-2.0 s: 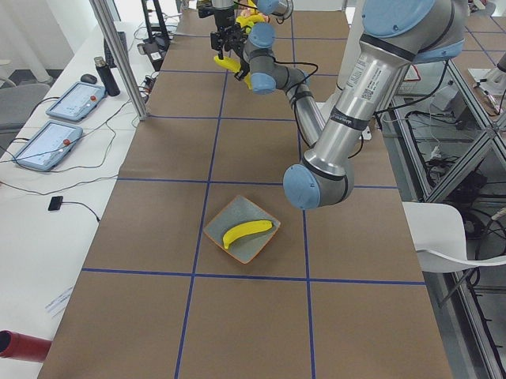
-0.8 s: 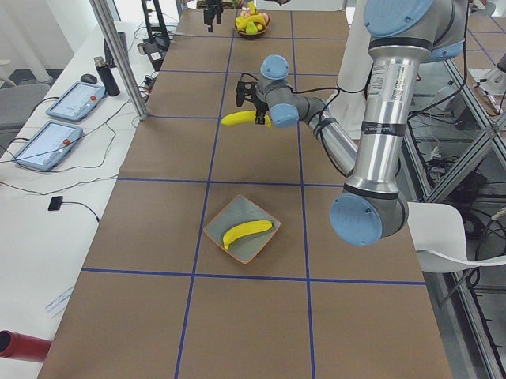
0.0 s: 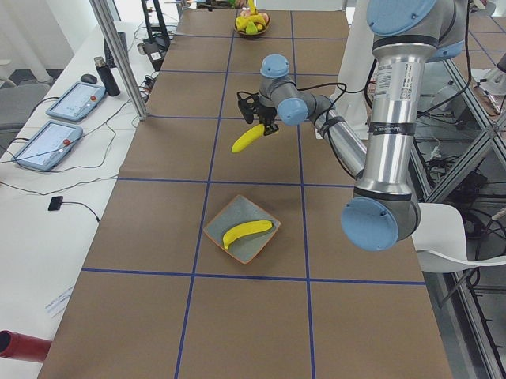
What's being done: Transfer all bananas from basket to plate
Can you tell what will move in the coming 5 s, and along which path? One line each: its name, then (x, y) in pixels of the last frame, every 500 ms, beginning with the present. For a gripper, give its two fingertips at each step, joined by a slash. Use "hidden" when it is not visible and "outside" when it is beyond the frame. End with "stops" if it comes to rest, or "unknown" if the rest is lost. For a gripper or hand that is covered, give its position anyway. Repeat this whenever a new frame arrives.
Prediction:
bright yellow banana: (249, 137) (243, 165) (238, 194) (239, 207) (242, 212) (243, 211) (243, 212) (242, 213) stops
robot's left gripper: (264, 143)/(260, 136) (257, 172)/(255, 164) (250, 198)/(249, 190) (252, 214)/(252, 206) (254, 217)/(253, 209) (255, 215)/(254, 207) (257, 214)/(256, 206) (255, 217)/(254, 208) (253, 219)/(252, 210) (252, 221)/(252, 210) (252, 224)/(251, 208)
robot's right gripper: (213, 5)/outside outside outside stops

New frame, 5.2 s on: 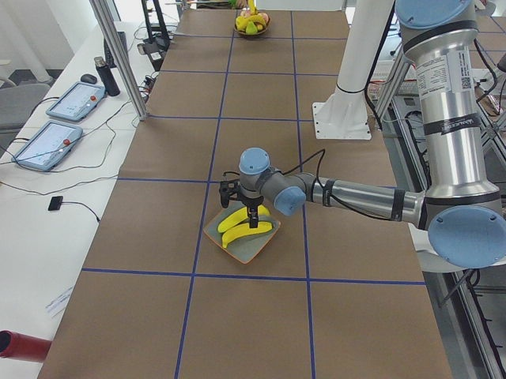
robot's left gripper: (252, 225)/(250, 204) (248, 221)/(246, 198) (242, 215)/(241, 192) (235, 207)/(238, 184) (230, 201)/(234, 179) (229, 200)/(233, 177) (228, 198)/(232, 176) (226, 194)/(231, 172) (226, 191)/(231, 168) (227, 190)/(232, 167) (228, 188)/(234, 165)
robot's right gripper: outside outside outside outside outside outside outside outside (251, 1)/outside (247, 6)/(257, 2) (249, 7)/(258, 4)

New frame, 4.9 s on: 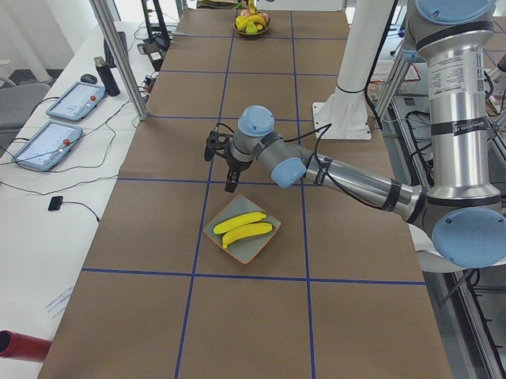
golden yellow banana: (252, 9) (253, 7) (254, 6) hidden hidden hidden (219, 2) (215, 12) (212, 23) (215, 32) (221, 43)
robot's left gripper: (228, 188)/(234, 165) (228, 188)/(234, 165) (229, 189)/(235, 166) (230, 190)/(236, 167) (228, 183)/(234, 160) (219, 165)/(229, 143) (212, 151)/(223, 129) (210, 128)/(217, 107) (211, 104)/(216, 84) (218, 89)/(221, 69) (229, 83)/(230, 62)
robot's right gripper: (248, 7)/(258, 3) (250, 9)/(255, 7) (247, 8)/(251, 6) (241, 1)/outside outside outside outside (203, 7)/(206, 5) (202, 23)/(206, 20) (205, 35)/(209, 33) (208, 41)/(211, 40)

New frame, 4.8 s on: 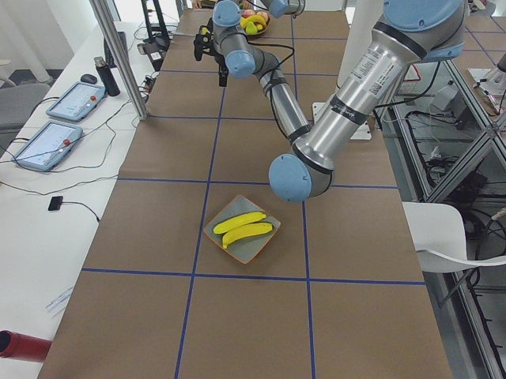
golden yellow banana: (217, 37) (227, 48) (228, 52) (228, 54) (228, 56) (229, 57) (230, 58) (230, 59) (228, 69) (227, 91) (224, 121)
robot's left gripper: (223, 86)/(225, 65) (233, 80)/(234, 59) (238, 77)/(237, 57) (241, 75)/(239, 54) (245, 74)/(244, 53) (248, 72)/(247, 54) (248, 70)/(248, 60) (248, 70)/(248, 60) (247, 76)/(247, 66) (247, 98)/(245, 89) (242, 135)/(239, 126)
robot's right gripper: (207, 38)/(211, 36) (209, 44)/(213, 44) (213, 50)/(216, 51) (216, 50)/(218, 52) (218, 51)/(220, 53) (219, 51)/(221, 53) (219, 50)/(221, 53) (221, 45)/(225, 50) (217, 42)/(222, 46) (207, 38)/(212, 37) (200, 30)/(204, 24)

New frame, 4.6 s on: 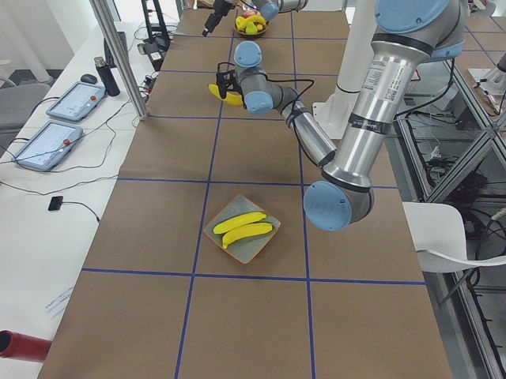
golden yellow banana: (226, 96) (224, 128) (221, 160) (222, 182) (226, 192) (229, 202) (233, 210) (237, 215) stops
robot's left gripper: (246, 106)/(244, 96) (242, 144)/(239, 135) (243, 171)/(236, 163) (245, 191)/(237, 184) (246, 202)/(238, 195) (252, 206)/(245, 199) (255, 208)/(248, 201) (259, 210)/(244, 195) (259, 196)/(245, 179) (248, 169)/(237, 150) (244, 139)/(234, 119)
robot's right gripper: (204, 37)/(210, 34) (199, 27)/(203, 20) (203, 10)/(203, 3) outside outside outside outside outside outside outside outside

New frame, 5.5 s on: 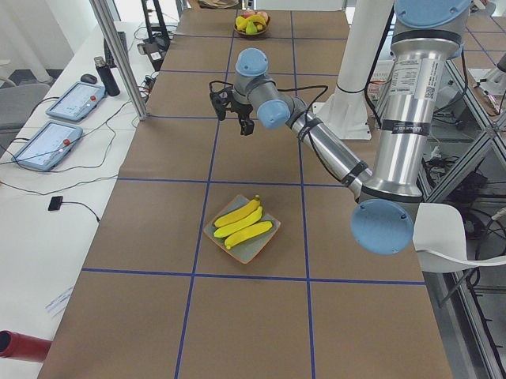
yellow banana: (256, 19) (256, 19) (256, 19) (253, 18) (248, 17) (242, 14) (229, 6) (218, 1) (214, 3) (214, 19) (215, 35)
robot's left gripper: (243, 133)/(234, 112) (242, 132)/(234, 111) (242, 131)/(234, 110) (242, 131)/(234, 110) (242, 131)/(234, 110) (242, 131)/(234, 110) (240, 123)/(232, 102) (235, 99)/(233, 75) (229, 87)/(230, 65) (235, 75)/(233, 55) (237, 71)/(232, 52)
robot's right gripper: (251, 10)/(249, 4) (257, 17)/(255, 12) (258, 20)/(256, 15) (258, 22)/(257, 18) (256, 21)/(255, 19) (252, 15)/(251, 13) (242, 4)/(240, 1) outside (223, 5)/(220, 2) (224, 20)/(220, 17) (226, 36)/(222, 32)

